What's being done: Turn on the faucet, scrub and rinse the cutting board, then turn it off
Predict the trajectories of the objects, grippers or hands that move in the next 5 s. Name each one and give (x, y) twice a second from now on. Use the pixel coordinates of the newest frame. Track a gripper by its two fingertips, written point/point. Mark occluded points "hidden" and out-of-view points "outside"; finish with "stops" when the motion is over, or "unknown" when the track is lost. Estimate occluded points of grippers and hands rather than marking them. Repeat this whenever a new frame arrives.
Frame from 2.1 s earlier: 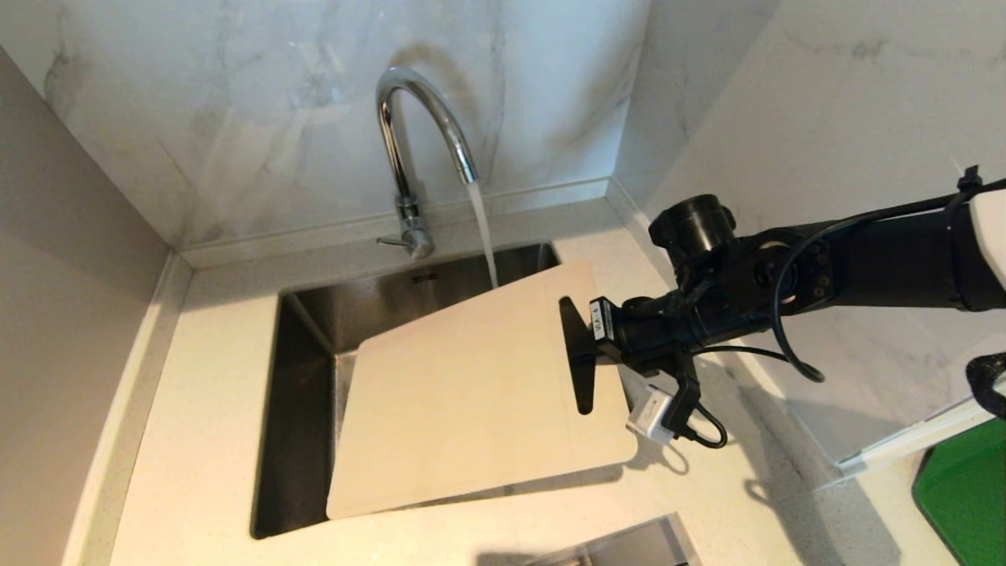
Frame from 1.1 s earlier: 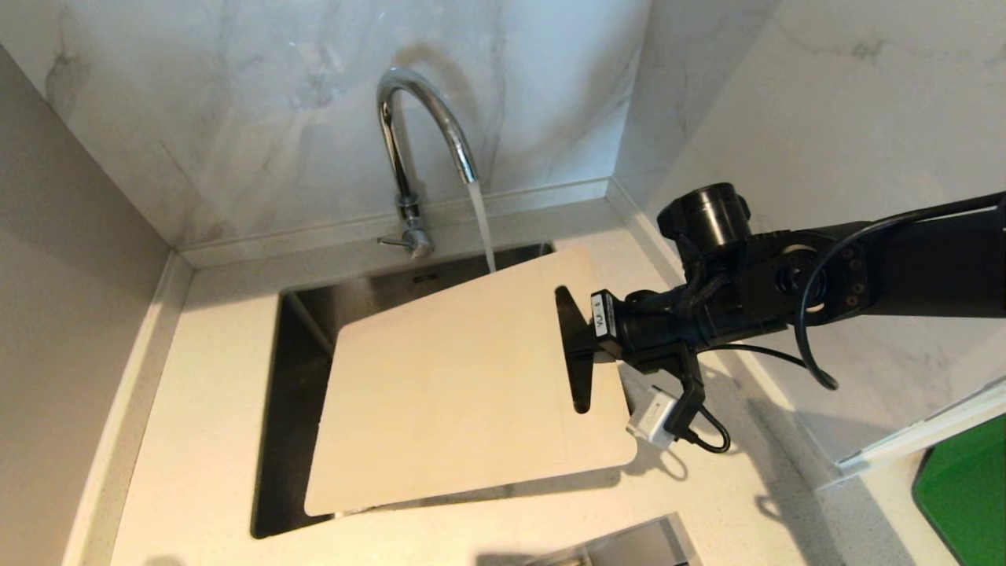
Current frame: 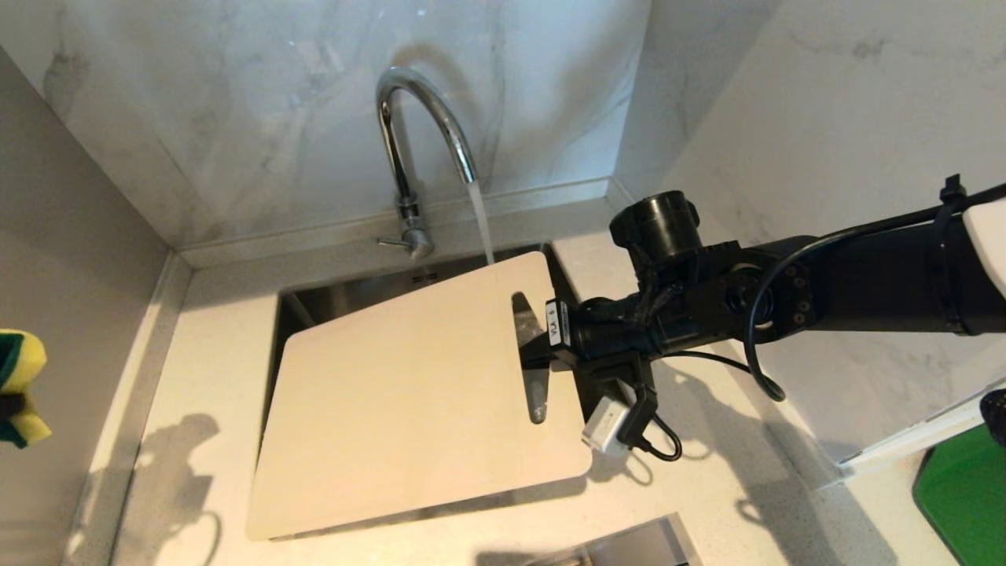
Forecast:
beige cutting board: (418, 404) (416, 405) (407, 410) (406, 425) (410, 432) (418, 431) (430, 427) (442, 421) (437, 421) (426, 422) (423, 421)
yellow and green sponge: (13, 387) (87, 385) (170, 376) (246, 352) (319, 336) (378, 331) (377, 343) (348, 362) (302, 353) (251, 337) (237, 296)
robot's left gripper: (6, 409)/(9, 409) (88, 409)/(91, 409) (168, 403)/(170, 403) (245, 367)/(248, 367) (316, 351)/(319, 350) (379, 341)/(381, 340) (385, 355)/(387, 354) (344, 376)/(346, 375) (275, 395)/(277, 394) (242, 373)/(244, 373) (237, 316)/(239, 314)

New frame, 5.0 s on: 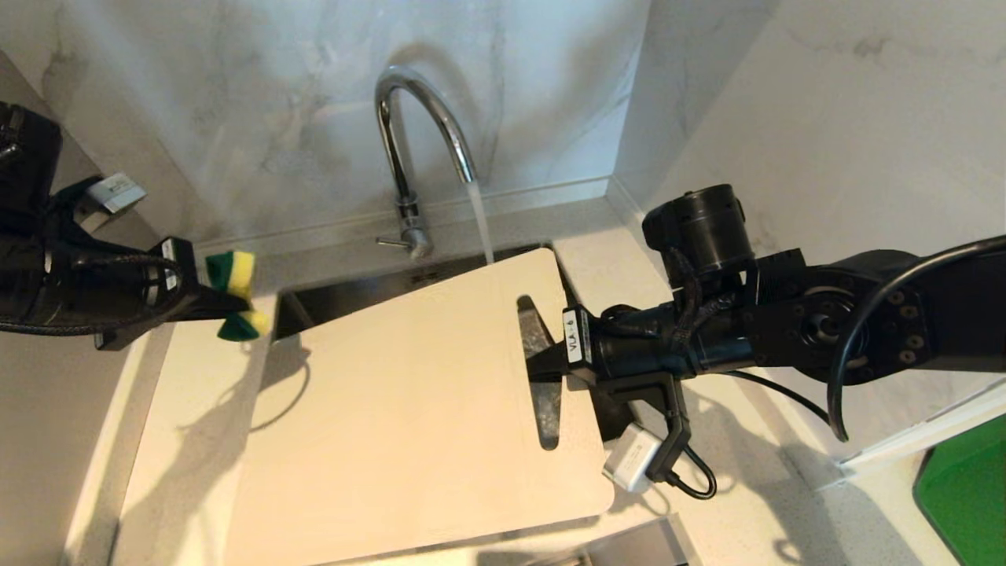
beige cutting board: (423, 421) (423, 419) (432, 415) (440, 410) (439, 404) (436, 403) (432, 405) (430, 405) (443, 401) (450, 399) (451, 399)
yellow and green sponge: (237, 296) (353, 319) (404, 360) (374, 391) (306, 407) (285, 387) (283, 354) (287, 328) (366, 388) (392, 426) (357, 440)
robot's left gripper: (237, 316)/(239, 314) (356, 334)/(358, 334) (402, 381)/(405, 381) (366, 409)/(368, 409) (298, 424)/(300, 423) (234, 431)/(236, 430) (217, 366)/(219, 365) (289, 349)/(291, 348) (381, 416)/(383, 416) (389, 446)/(391, 446) (344, 457)/(346, 456)
robot's right gripper: (523, 373)/(518, 371) (524, 371)/(519, 368) (529, 369)/(524, 366) (530, 366)/(526, 363) (529, 363)/(524, 360) (528, 363)/(523, 360) (529, 364)/(524, 361) (530, 366)/(525, 363) (540, 366)/(536, 363) stops

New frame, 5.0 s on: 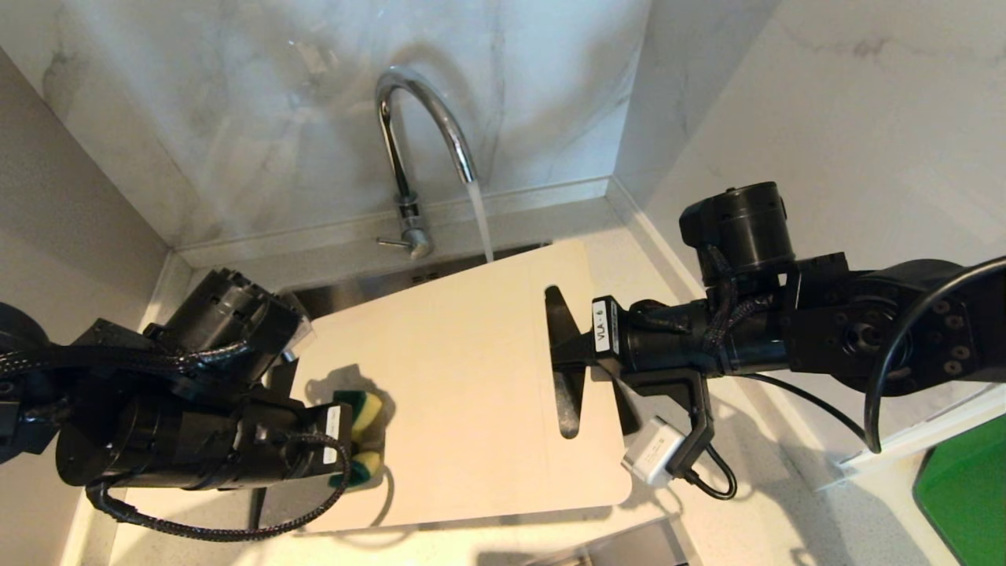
beige cutting board: (451, 399) (454, 398) (448, 396) (452, 392) (457, 389) (465, 385) (474, 377) stops
yellow and green sponge: (357, 440) (291, 457) (239, 443) (274, 401) (336, 400) (398, 440) (390, 459) (316, 463) (234, 451) (179, 432) (159, 428)
robot's left gripper: (344, 457)/(346, 456) (284, 477)/(286, 476) (235, 460)/(237, 459) (227, 376)/(229, 375) (339, 428)/(342, 428) (400, 460)/(403, 460) (385, 481)/(387, 481) (305, 493)/(308, 492) (226, 469)/(228, 468) (168, 444)/(170, 443) (158, 444)/(160, 444)
robot's right gripper: (544, 363)/(540, 360) (545, 363)/(540, 360) (546, 363)/(541, 359) (547, 360)/(542, 357) (553, 356)/(549, 353) (559, 356)/(554, 353) (562, 354)/(558, 351) (561, 353)/(557, 350) (564, 353)/(560, 350) (570, 347)/(566, 343) (580, 354)/(576, 350)

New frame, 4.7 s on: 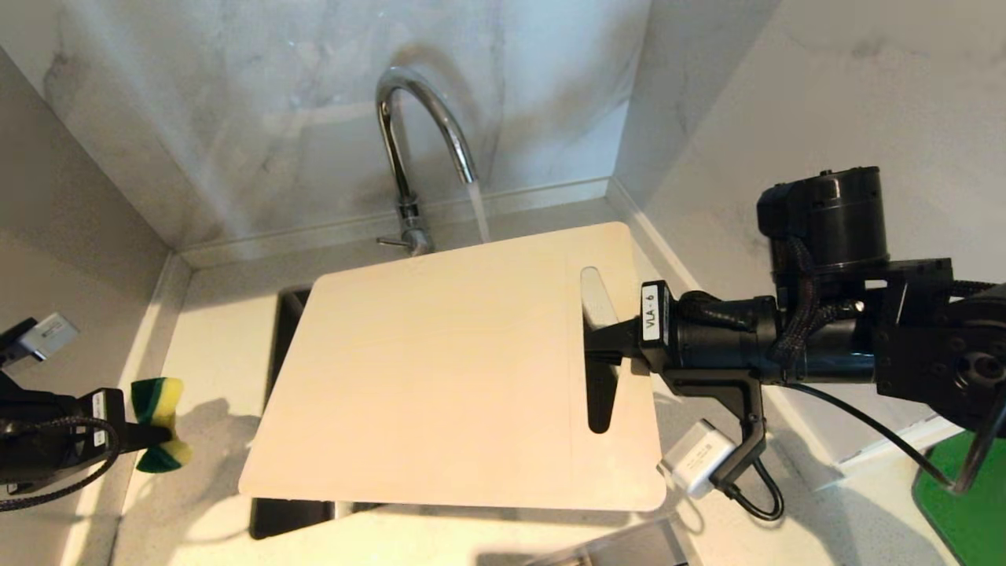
beige cutting board: (464, 377) (474, 375) (485, 373) (519, 377) (569, 385) (620, 394) (667, 391) (695, 397) (686, 418) (681, 423) (678, 431)
yellow and green sponge: (159, 424) (159, 432) (160, 439) (163, 441) (167, 440) (172, 439) (177, 441) (183, 440) (184, 437) (190, 440) (193, 436)
robot's left gripper: (158, 442)/(160, 442) (161, 451)/(163, 450) (158, 459)/(160, 458) (161, 461)/(163, 460) (164, 459)/(166, 458) (167, 454)/(169, 453) (174, 459)/(176, 458) (179, 459)/(181, 458) (183, 456)/(185, 455) stops
robot's right gripper: (574, 350)/(570, 346) (584, 352)/(580, 348) (601, 346)/(598, 341) (623, 357)/(620, 351) (648, 363)/(646, 356) (708, 398)/(706, 391) (762, 418)/(761, 410) (801, 419)/(800, 411) (822, 443)/(821, 430) (832, 450)/(831, 437) (828, 473)/(828, 459)

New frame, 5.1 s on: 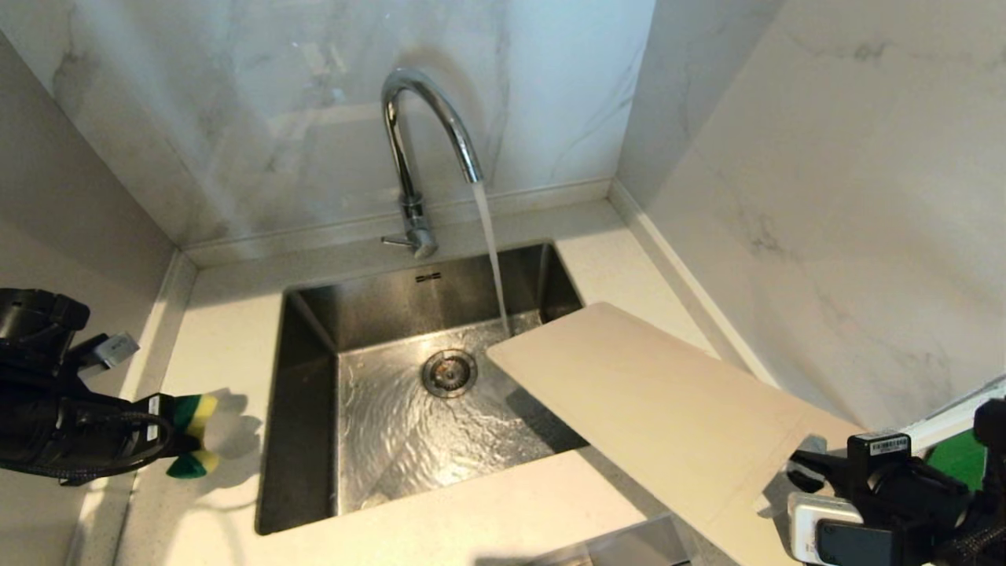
beige cutting board: (677, 432) (679, 427) (681, 417) (677, 407) (674, 402) (680, 407) (679, 402) (673, 404) (673, 404) (668, 407) (665, 407)
yellow and green sponge: (193, 435) (197, 427) (198, 423) (201, 419) (204, 414) (204, 411) (206, 407) (212, 407) (217, 404) (224, 396) (228, 388)
robot's left gripper: (189, 452)/(191, 451) (192, 443)/(194, 442) (193, 438)/(195, 437) (195, 435)/(197, 434) (201, 430)/(203, 429) (202, 427)/(204, 427) (203, 424)/(205, 423) (210, 422)/(211, 421) (215, 420)/(217, 419) (223, 412)/(224, 411) (226, 404)/(227, 403)
robot's right gripper: (828, 480)/(827, 465) (821, 506)/(821, 489) (801, 511)/(802, 493) (791, 520)/(794, 502) (776, 522)/(779, 504) (777, 538)/(780, 517) (773, 535)/(775, 513) (766, 537)/(767, 514) (759, 526)/(760, 503) (755, 529)/(754, 506) (751, 518)/(750, 496)

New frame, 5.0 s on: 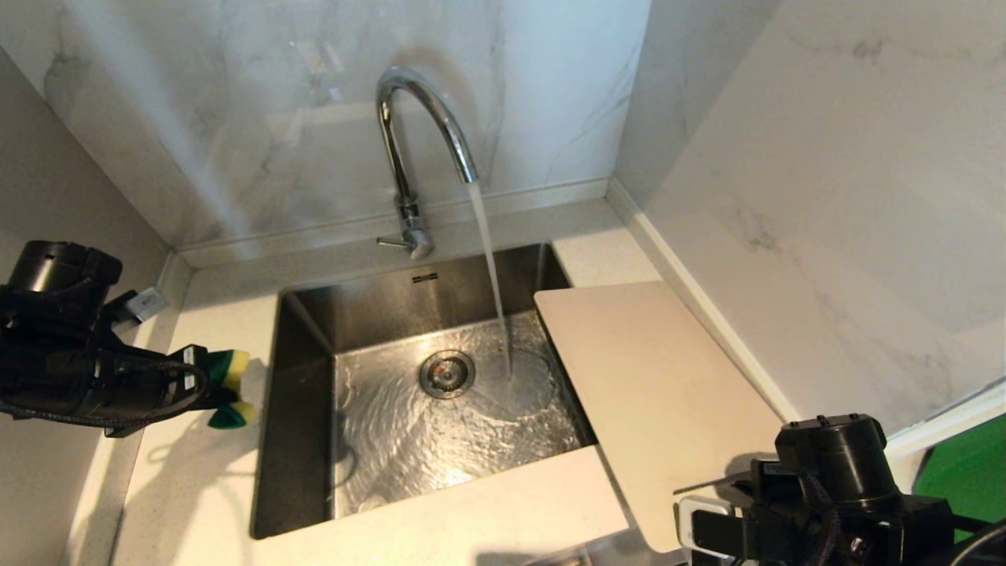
robot's right gripper: (751, 518)/(750, 496) (756, 511)/(753, 491) (764, 518)/(761, 497) (766, 523)/(762, 491) (766, 542)/(759, 472) (752, 519)/(756, 474) (745, 448)/(745, 447) (756, 398)/(757, 397) (829, 398)/(831, 397) (876, 411)/(878, 410) (949, 447)/(951, 447)

